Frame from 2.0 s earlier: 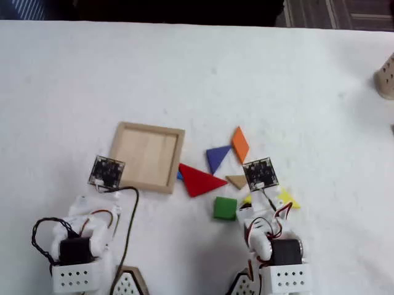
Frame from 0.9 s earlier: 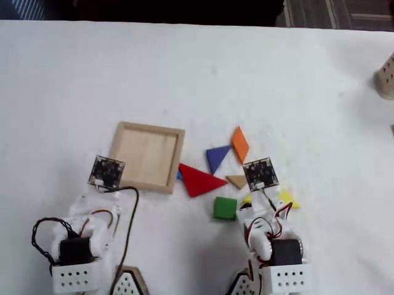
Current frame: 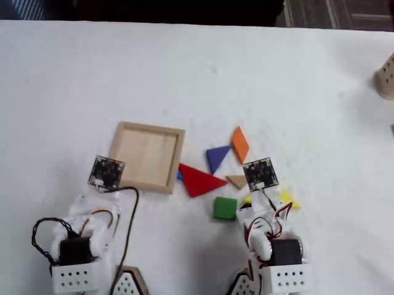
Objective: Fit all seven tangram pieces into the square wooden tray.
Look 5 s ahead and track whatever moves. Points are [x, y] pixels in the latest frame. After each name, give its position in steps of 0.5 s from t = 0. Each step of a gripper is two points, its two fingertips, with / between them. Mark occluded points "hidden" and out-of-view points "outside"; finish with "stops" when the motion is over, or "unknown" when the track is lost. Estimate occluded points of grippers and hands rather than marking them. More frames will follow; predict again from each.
square wooden tray: [145, 157] [145, 157] [145, 157] [145, 157] [145, 157] [131, 157] [140, 159] [154, 162] [165, 164] [160, 163] [155, 162]
large red triangle: [199, 181] [199, 181] [199, 181] [199, 181] [199, 181] [198, 181] [206, 182] [217, 184] [225, 185] stops
small blue triangle: [174, 170] [174, 170] [174, 170] [174, 170] [174, 170] [173, 170] [183, 175] [196, 182] [207, 187] [209, 188] [210, 188]
left gripper: [102, 195]/[108, 197] [91, 182]/[98, 183] [81, 168]/[89, 170] [97, 139]/[113, 142] [106, 149]/[118, 151] [96, 148]/[104, 150] [106, 149]/[114, 151] [121, 150]/[129, 152] [132, 151]/[140, 154] [125, 153]/[134, 154] [119, 154]/[128, 155]
right gripper: [259, 198]/[265, 197] [261, 196]/[267, 195] [263, 194]/[269, 193] [263, 194]/[269, 193] [263, 194]/[269, 193] [263, 194]/[269, 193] [263, 194]/[269, 193] [263, 194]/[269, 193] [264, 194]/[270, 193] [267, 194]/[273, 193] [271, 193]/[277, 192]

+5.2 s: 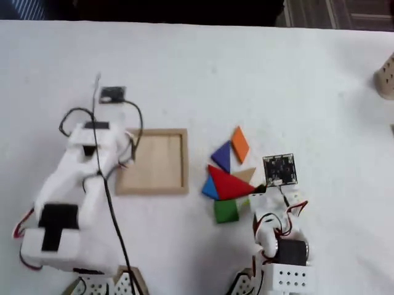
square wooden tray: [153, 162] [157, 165] [160, 167] stops
left gripper: [116, 154]/[126, 155] [118, 149]/[131, 152] [109, 147]/[125, 149] [94, 147]/[111, 148] [94, 144]/[111, 145] [95, 140]/[111, 141] stops
right gripper: [272, 193]/[278, 192] [272, 193]/[278, 192] [269, 193]/[276, 192] [262, 188]/[268, 186] [245, 162]/[251, 160] [229, 151]/[236, 150] [224, 152]/[232, 151] [220, 154]/[230, 152] [217, 147]/[233, 146] [219, 149]/[234, 149] [215, 159]/[230, 159]

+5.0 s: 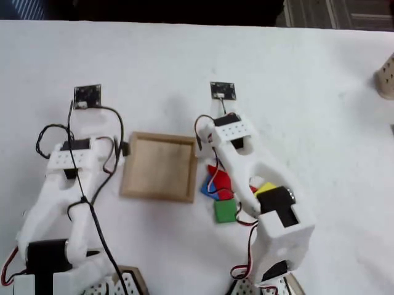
purple triangle: hidden hidden hidden [227, 157] [226, 156] hidden hidden hidden hidden [169, 168] [169, 168]
left gripper: [95, 139]/[111, 140] [95, 139]/[111, 140] [95, 139]/[111, 140] [95, 139]/[111, 140] [95, 139]/[111, 140] [93, 138]/[109, 138] [90, 136]/[106, 136] [90, 136]/[106, 136] [90, 136]/[106, 136] [91, 136]/[107, 136] [110, 133]/[125, 136]
right gripper: [215, 159]/[230, 159] [215, 159]/[230, 159] [217, 157]/[232, 158] [220, 155]/[234, 156] [220, 155]/[233, 154] [204, 153]/[216, 150] [181, 154]/[193, 149] [166, 166]/[178, 157] [173, 164]/[185, 156] [195, 154]/[209, 147] [230, 135]/[245, 131]

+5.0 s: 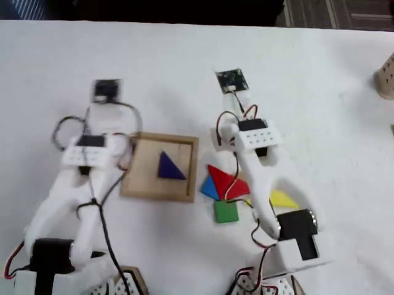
square wooden tray: [160, 167] [160, 167] [160, 169] [159, 171] [158, 173] [158, 173] [148, 179] [145, 179] stops
purple triangle: [169, 168] [170, 170] [165, 175] [157, 183] [148, 191] [143, 191] [125, 195] stops
left gripper: [110, 133]/[125, 136] [161, 144]/[172, 149] [175, 155]/[183, 160] [163, 166]/[170, 170] [151, 177]/[158, 181] [145, 184]/[151, 187] [129, 187]/[135, 191] [110, 170]/[117, 173] [89, 164]/[96, 165] [68, 158]/[76, 157] [63, 157]/[71, 155]
right gripper: [230, 135]/[245, 131] [236, 133]/[251, 131] [238, 133]/[254, 132] [238, 133]/[254, 132] [238, 133]/[254, 132] [238, 133]/[254, 132] [238, 133]/[254, 132] [238, 135]/[254, 133] [209, 150]/[224, 147] [179, 165]/[194, 161] [174, 171]/[188, 166]

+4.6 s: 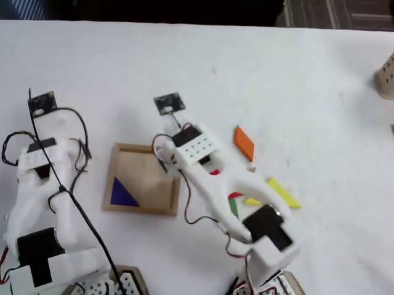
square wooden tray: [143, 179] [143, 179] [143, 179] [143, 180] [155, 178] [191, 168] [252, 162] [304, 170] [332, 180] [337, 183] [337, 183]
purple triangle: [122, 195] [122, 195] [122, 196] [122, 197] [136, 199] [172, 191] [232, 183] [283, 191] [312, 199] [319, 199] [319, 199]
left gripper: [63, 157]/[71, 155] [63, 157]/[71, 155] [64, 156]/[72, 155] [65, 156]/[73, 154] [65, 155]/[73, 154] [65, 154]/[73, 152] [64, 151]/[72, 149] stops
right gripper: [174, 168]/[188, 163] [174, 171]/[188, 166] [174, 173]/[187, 168] [175, 173]/[184, 170] [183, 163]/[192, 160] [219, 150]/[227, 149] [281, 144]/[290, 144] [333, 150]/[342, 152] [360, 161]/[368, 164] [365, 172]/[373, 175] [366, 182]/[374, 186]

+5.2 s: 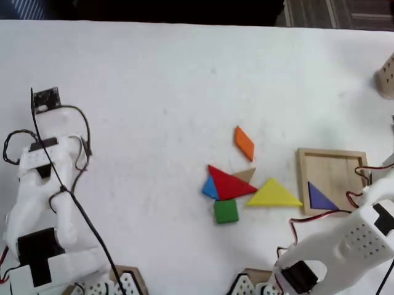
square wooden tray: [337, 183] [310, 183] [269, 187] [260, 190] [256, 191] stops
purple triangle: [319, 199] [297, 202] [252, 206] [240, 206] hidden hidden [236, 206] [236, 206] hidden [236, 206] [236, 206]
large red triangle: [228, 185] [225, 183] [207, 178] [199, 174] [196, 173] stops
small blue triangle: [211, 189] [209, 189] [188, 188] [179, 186] [175, 185] [175, 185] [175, 185] hidden [172, 181] stops
orange parallelogram: [244, 144] [244, 144] [234, 141] stops
small tan triangle: [245, 175] [246, 173] [220, 165] [214, 163] [211, 162] [211, 162] [211, 162] [211, 162] hidden [211, 162] [211, 162]
green square: [226, 211] [225, 211] [212, 226] [205, 231] [202, 233] hidden hidden [178, 204] [176, 200] stops
large yellow triangle: [273, 196] [259, 198] [222, 205] [210, 202] [206, 200] stops
left gripper: [65, 149]/[73, 147] [65, 149]/[73, 147] [65, 149]/[73, 147] [64, 150]/[72, 148] [49, 155]/[57, 151] [39, 158]/[47, 154] [39, 158]/[47, 154] [42, 157]/[50, 153] [62, 153]/[70, 151] [109, 158]/[117, 159] [166, 154]/[173, 157]
right gripper: [366, 181]/[374, 184] [339, 177]/[347, 179] [298, 187]/[306, 188] [277, 192]/[288, 189] [227, 207]/[236, 200] [197, 220]/[203, 210] [194, 225]/[198, 215] [197, 199]/[204, 191] [229, 173]/[238, 169] [289, 174]/[300, 175] [311, 191]/[321, 193]

